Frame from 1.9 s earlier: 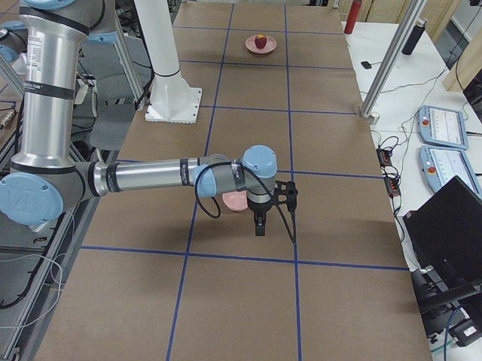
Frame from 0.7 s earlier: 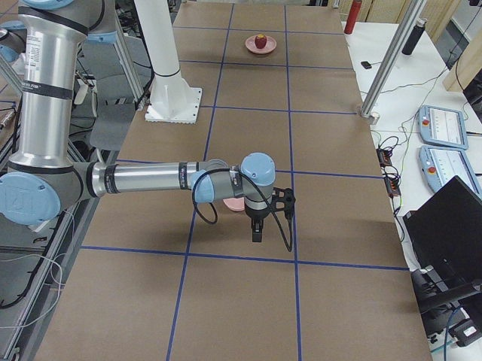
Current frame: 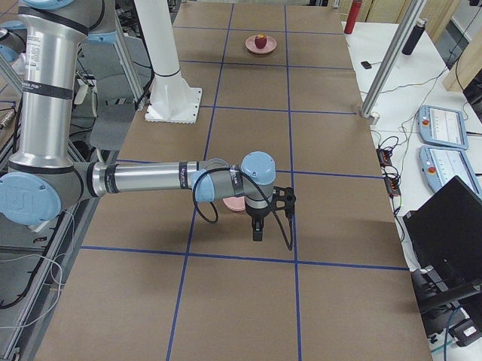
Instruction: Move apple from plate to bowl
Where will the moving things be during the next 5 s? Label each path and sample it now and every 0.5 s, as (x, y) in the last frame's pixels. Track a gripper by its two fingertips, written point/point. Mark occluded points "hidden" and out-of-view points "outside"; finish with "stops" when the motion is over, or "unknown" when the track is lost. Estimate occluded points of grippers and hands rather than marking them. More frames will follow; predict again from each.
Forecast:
pink bowl: (237, 199) (237, 199) (237, 199) (237, 199) (237, 199) (237, 199) (242, 188) (259, 151) (274, 117) (277, 111) (279, 106)
robot's right gripper: (258, 212)/(258, 237) (257, 207)/(258, 232) (254, 201)/(253, 224) (246, 196)/(246, 217) (238, 196)/(240, 216) (237, 204)/(238, 216) (238, 202)/(238, 203) (255, 161)/(255, 162) (271, 122)/(271, 123) (279, 111)/(279, 112) (279, 109)/(279, 110)

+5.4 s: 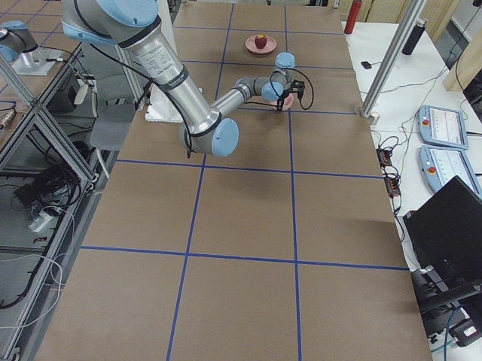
red apple: (261, 41) (261, 41) (261, 41) (261, 41) (261, 41) (260, 41) (260, 41) (259, 40) (267, 52) (276, 65) (278, 83)
robot's left gripper: outside/(268, 4) (266, 10)/(267, 16) (263, 23)/(264, 30) (261, 31)/(261, 38) (260, 33)/(261, 41) (261, 35)/(262, 43) (260, 37)/(261, 44) (260, 35)/(261, 40) (269, 36)/(272, 41) (275, 59)/(279, 65) (283, 82)/(287, 90)
robot's right gripper: (279, 109)/(279, 110) (280, 101)/(279, 110) (282, 105)/(278, 120) (279, 111)/(276, 127) (280, 119)/(275, 136) (275, 146)/(273, 165) (274, 155)/(272, 175) (275, 156)/(272, 177) (272, 167)/(270, 189) (267, 179)/(265, 202) (265, 180)/(263, 204)

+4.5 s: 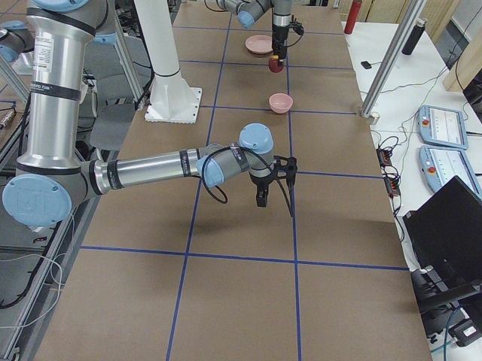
red apple: (276, 64) (278, 82) (279, 99) stops
robot's left gripper: (274, 58)/(279, 64) (283, 81)/(287, 89) (279, 93)/(283, 102) (278, 95)/(282, 104) (281, 77)/(286, 86) (275, 41)/(276, 49) (276, 9)/(274, 17) outside stops
robot's right gripper: (267, 179)/(265, 202) (265, 180)/(263, 204) (265, 181)/(262, 204) (265, 180)/(262, 204) (265, 181)/(263, 204) (266, 181)/(264, 204) (268, 182)/(266, 205) (269, 190)/(269, 214) stops

